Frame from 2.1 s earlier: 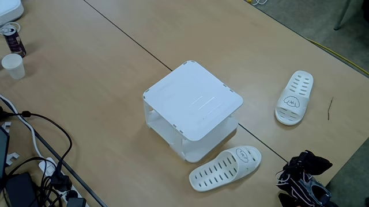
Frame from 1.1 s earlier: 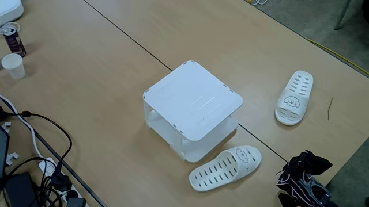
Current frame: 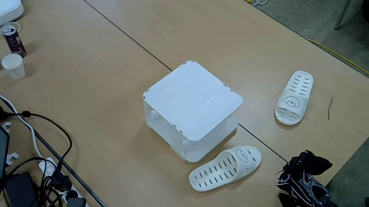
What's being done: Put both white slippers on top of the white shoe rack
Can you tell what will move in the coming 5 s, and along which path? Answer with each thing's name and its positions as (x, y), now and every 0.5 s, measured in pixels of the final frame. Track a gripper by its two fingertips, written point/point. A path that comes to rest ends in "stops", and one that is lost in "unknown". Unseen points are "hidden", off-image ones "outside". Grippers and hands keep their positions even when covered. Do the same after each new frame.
white slipper with dog drawing: (225, 168) (225, 168) (225, 168) (225, 168) (225, 168) (225, 168) (225, 168) (225, 168) (222, 170) (217, 173) (211, 178)
gripper: (330, 160)/(329, 159) (329, 159)/(329, 159) (313, 134)/(312, 134) (286, 105)/(285, 105) (278, 102)/(278, 103) (257, 125)/(257, 126) (247, 135)/(247, 135) (250, 142)/(250, 143) (247, 150)/(247, 150) (242, 161)/(242, 161) (237, 175)/(237, 175)

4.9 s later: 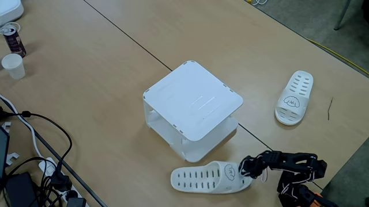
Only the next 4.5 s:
gripper: (238, 172)/(238, 172) (234, 177)/(235, 177) (237, 170)/(240, 173) (232, 176)/(236, 179) (227, 175)/(230, 180) (227, 172)/(231, 178) (231, 173)/(235, 178) (229, 174)/(233, 180) (225, 172)/(228, 178) (223, 172)/(226, 178)

